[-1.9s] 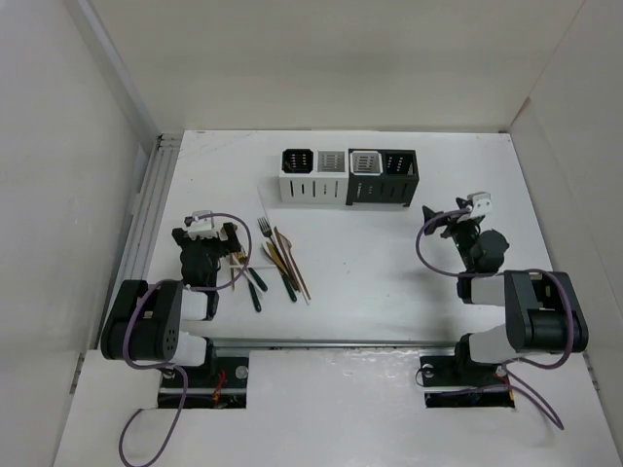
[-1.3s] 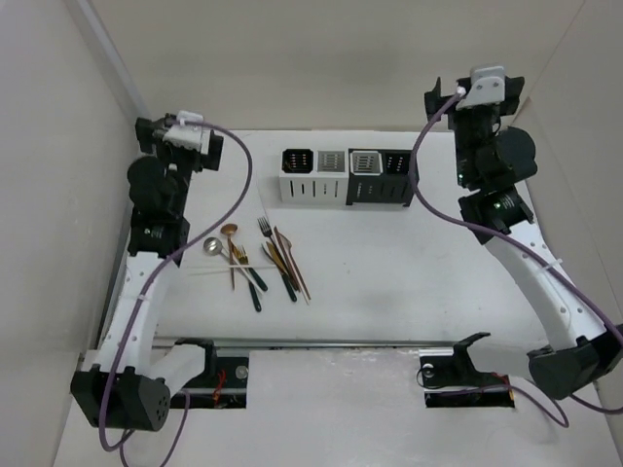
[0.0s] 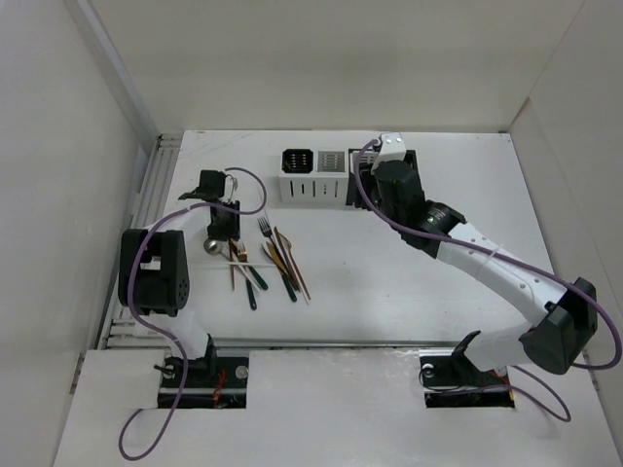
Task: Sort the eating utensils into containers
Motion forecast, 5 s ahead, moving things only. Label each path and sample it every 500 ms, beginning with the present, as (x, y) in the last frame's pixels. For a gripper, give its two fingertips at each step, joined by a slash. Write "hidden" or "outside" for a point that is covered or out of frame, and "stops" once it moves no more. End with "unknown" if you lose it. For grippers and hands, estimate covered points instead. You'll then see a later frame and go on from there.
copper spoon: (231, 256) (230, 254) (234, 180) (244, 164) (259, 171) (393, 114) (402, 130) (405, 135) hidden hidden hidden
gold fork with green handle: (247, 276) (239, 284) stops
left gripper: (211, 239)/(237, 239) (223, 238)/(231, 238) (225, 160)/(232, 160) (235, 145)/(242, 144) (247, 156)/(257, 151) (196, 127)/(237, 124) (197, 217)/(240, 214) (195, 258)/(235, 253) (200, 258)/(235, 253) (206, 258)/(233, 253) (203, 258)/(223, 255)
right gripper: (354, 156)/(413, 154) (354, 156)/(413, 154) (284, 189)/(310, 201) (244, 190)/(259, 203) (258, 181)/(264, 185) (389, 132)/(395, 132) (397, 140)/(403, 140) (397, 144)/(406, 144) (389, 145)/(414, 148) (395, 124)/(431, 134) (408, 118)/(445, 131)

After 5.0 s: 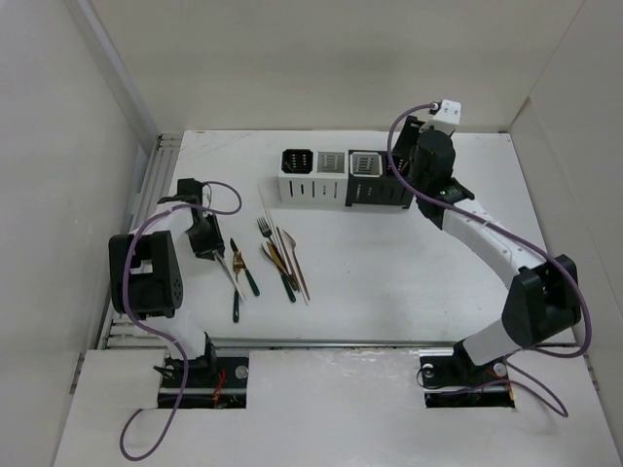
silver spoon: (224, 267) (223, 267) (222, 264) (216, 252) (213, 180) (244, 137) (270, 146) (338, 135) (418, 125) (416, 135) hidden
gold fork with green handle: (237, 287) (237, 287) (235, 288) (224, 295) stops
left gripper: (202, 258)/(223, 255) (198, 258)/(219, 254) (203, 260)/(222, 257) (210, 249)/(218, 247) (208, 169)/(215, 168) (237, 131)/(244, 130) (254, 136)/(263, 134) (238, 127)/(267, 125) (220, 221)/(255, 229) (216, 235)/(250, 244) (216, 239)/(248, 248)
right gripper: (409, 118)/(446, 131) (413, 118)/(450, 131) (418, 124)/(454, 135) (423, 124)/(460, 135) (377, 132)/(412, 140) (268, 162)/(290, 180) (264, 169)/(283, 181) (329, 153)/(339, 158) (408, 138)/(414, 140) (409, 143)/(416, 144) (394, 142)/(420, 148)

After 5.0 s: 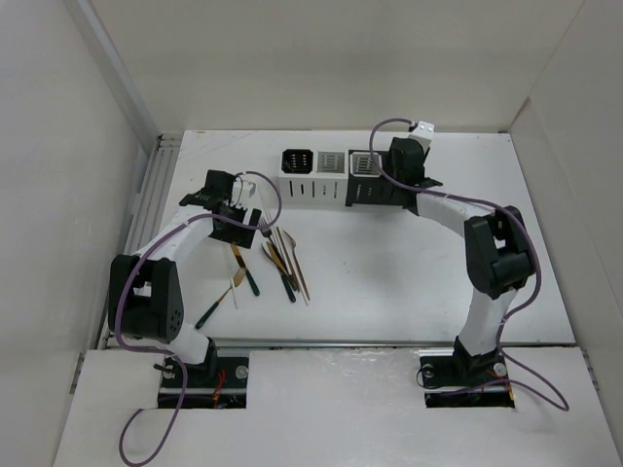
white chopstick: (230, 271) (230, 271) (222, 272) (216, 273) hidden hidden (336, 133) (365, 132) hidden hidden (380, 154)
gold fork with green handle: (220, 298) (220, 298) (221, 296) (214, 296) (213, 297) (212, 297) (210, 299) (209, 300) (209, 301) (209, 299) (208, 268)
left gripper: (216, 239)/(248, 248) (217, 246)/(244, 254) (215, 256)/(230, 260) (218, 244)/(227, 244) (224, 197)/(240, 195) (230, 151)/(253, 147) (230, 156)/(260, 153) (212, 250)/(239, 263) (205, 270)/(230, 289) (198, 285)/(216, 303) (200, 271)/(206, 275)
right gripper: (393, 142)/(421, 148) (401, 126)/(439, 138) (401, 123)/(442, 133) (383, 130)/(420, 138) (333, 150)/(358, 156) (283, 170)/(296, 174) (318, 149)/(324, 150) (358, 139)/(365, 140) (352, 138)/(392, 140) (362, 121)/(413, 129) (376, 114)/(430, 125)

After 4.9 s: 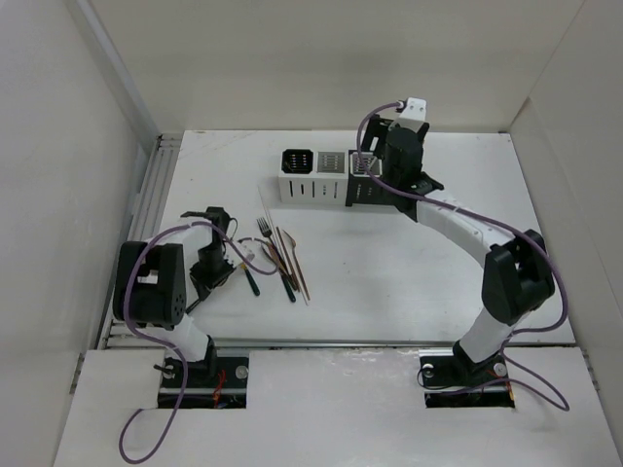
gold fork with green handle: (208, 288) (229, 209) (268, 167) (292, 146) (288, 154) stops
left gripper: (199, 294)/(204, 298) (224, 209)/(231, 211) (264, 170)/(271, 171) (276, 155)/(297, 155) (240, 204)/(274, 204) (236, 259)/(266, 255) (237, 279)/(249, 277) (240, 158)/(248, 156) (311, 145)/(318, 145) (324, 156)/(342, 156) (259, 120)/(305, 116)
right gripper: (373, 116)/(426, 125) (388, 114)/(441, 126) (402, 119)/(451, 131) (410, 123)/(460, 134) (392, 135)/(454, 141) (399, 161)/(463, 164) (408, 170)/(476, 177) (404, 155)/(465, 163) (404, 149)/(464, 156) (398, 145)/(460, 148) (353, 165)/(391, 181)

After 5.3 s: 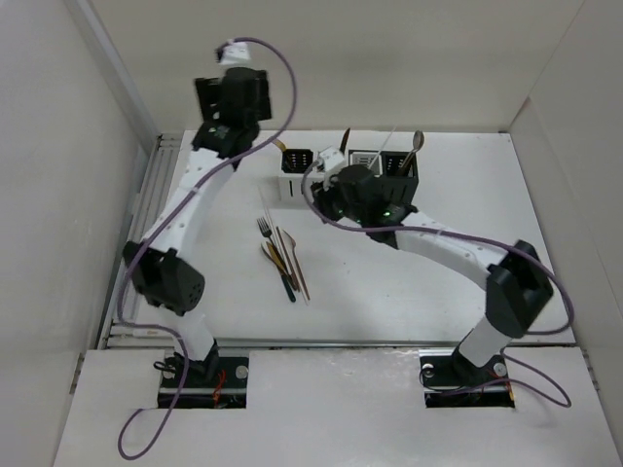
copper fork: (296, 265) (296, 265) (300, 263) (304, 235) (303, 194) (293, 149) (304, 148) (311, 152) stops
gold knife with green handle: (281, 272) (281, 272) (281, 272) (281, 272) (281, 272) (281, 272) (281, 272) (281, 272) (273, 276) (268, 277) (268, 277)
left gripper: (198, 81)/(265, 74) (131, 113)/(202, 109) (129, 119)/(201, 114) (127, 120)/(199, 115) (127, 120)/(199, 115) (134, 124)/(201, 120) (135, 124)/(201, 120) (129, 122)/(199, 117) (122, 124)/(195, 118) stops
right gripper: (313, 187)/(325, 220) (285, 242)/(299, 261) (292, 252)/(301, 260) (296, 226)/(303, 229) (296, 183)/(303, 186) (292, 153)/(298, 153) (287, 148)/(291, 162) (277, 207)/(288, 227) (284, 248)/(298, 264) (287, 257)/(300, 270) (282, 262)/(295, 275)

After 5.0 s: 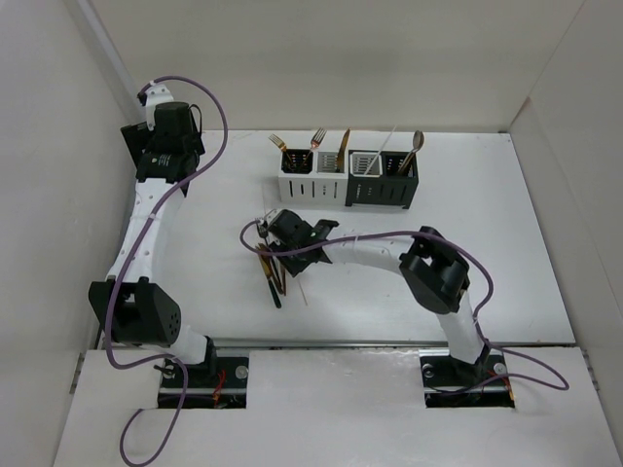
silver chopstick: (295, 269) (309, 265) (330, 258) (335, 256) (335, 256) (335, 256) (335, 256) (334, 258) (333, 259) (327, 259) (324, 260)
white chopstick: (266, 216) (259, 219) (250, 222) stops
left gripper: (122, 128)/(195, 123) (122, 128)/(195, 123) (122, 128)/(195, 123) (126, 128)/(196, 120) (134, 131)/(200, 117) (136, 131)/(202, 117) (137, 130)/(203, 117) (136, 130)/(203, 116) (135, 129)/(202, 115) (146, 129)/(210, 117) (153, 129)/(215, 119)
right gripper: (282, 263)/(295, 275) (300, 261)/(308, 266) (331, 195)/(337, 194) (333, 137)/(340, 153) (307, 219)/(325, 248) (312, 240)/(330, 264) (321, 245)/(335, 262) (327, 252)/(337, 260) (332, 254)/(338, 255) (339, 219)/(345, 222) (344, 197)/(349, 201)

